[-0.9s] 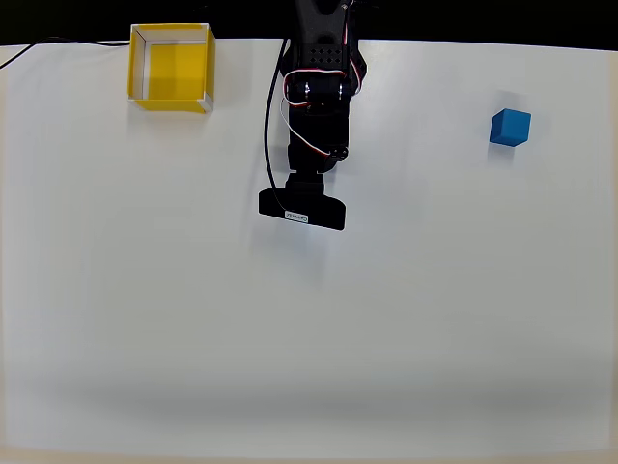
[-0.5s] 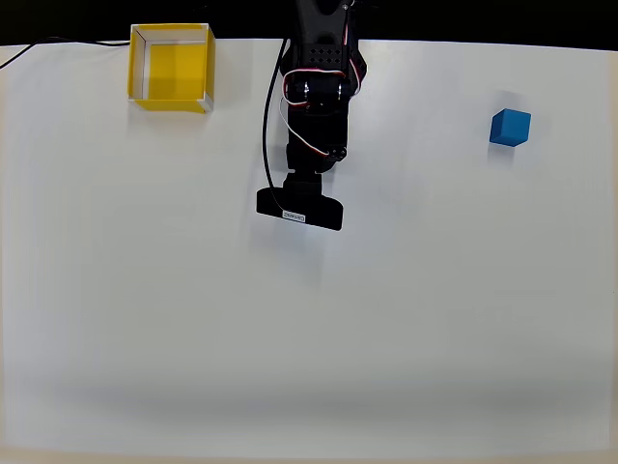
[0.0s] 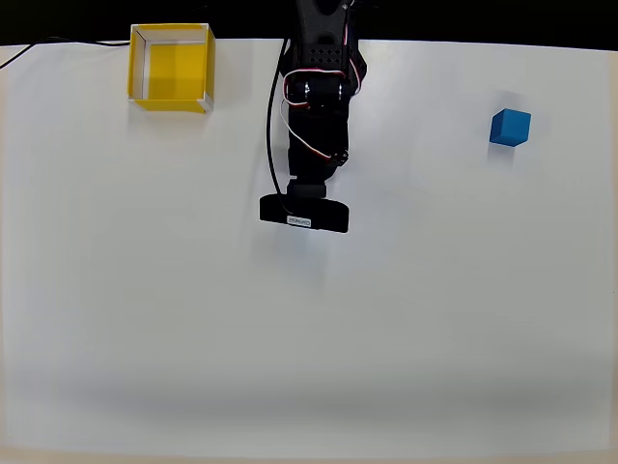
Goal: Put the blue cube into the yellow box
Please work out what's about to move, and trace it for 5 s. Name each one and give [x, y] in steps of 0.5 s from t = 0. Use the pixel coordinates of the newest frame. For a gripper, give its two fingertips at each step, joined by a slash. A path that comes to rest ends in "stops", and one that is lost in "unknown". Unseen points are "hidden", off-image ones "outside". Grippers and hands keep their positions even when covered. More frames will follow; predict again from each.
blue cube: [510, 128] [510, 128] [510, 128] hidden hidden hidden [510, 128] [505, 136] [499, 144] hidden [207, 297]
black robot gripper: [306, 206]/[318, 207] [340, 235]/[384, 222] [444, 196]/[492, 157] [496, 167]/[538, 115] [501, 155]/[537, 106] [500, 148]/[529, 108] [499, 141]/[522, 109] [494, 149]/[518, 120] [490, 157]/[513, 130] [421, 263]/[452, 246] [230, 298]/[268, 298]

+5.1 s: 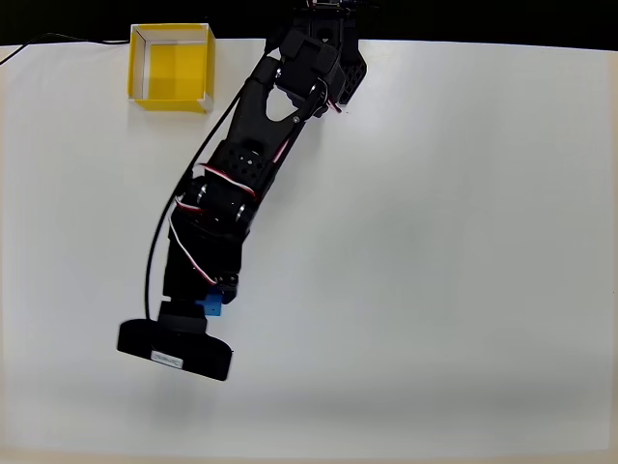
blue cube: [207, 297] [104, 130] [141, 72] hidden hidden hidden hidden [185, 64] hidden [185, 64] [185, 64]
black robot gripper: [187, 299]/[227, 302] [89, 115]/[121, 148] [136, 52]/[145, 92] [156, 40]/[160, 83] [168, 42]/[174, 86] [181, 43]/[187, 90] [182, 39]/[192, 91] [183, 36]/[197, 93] [211, 121]/[248, 157] [279, 183]/[308, 187] [316, 185]/[326, 186]

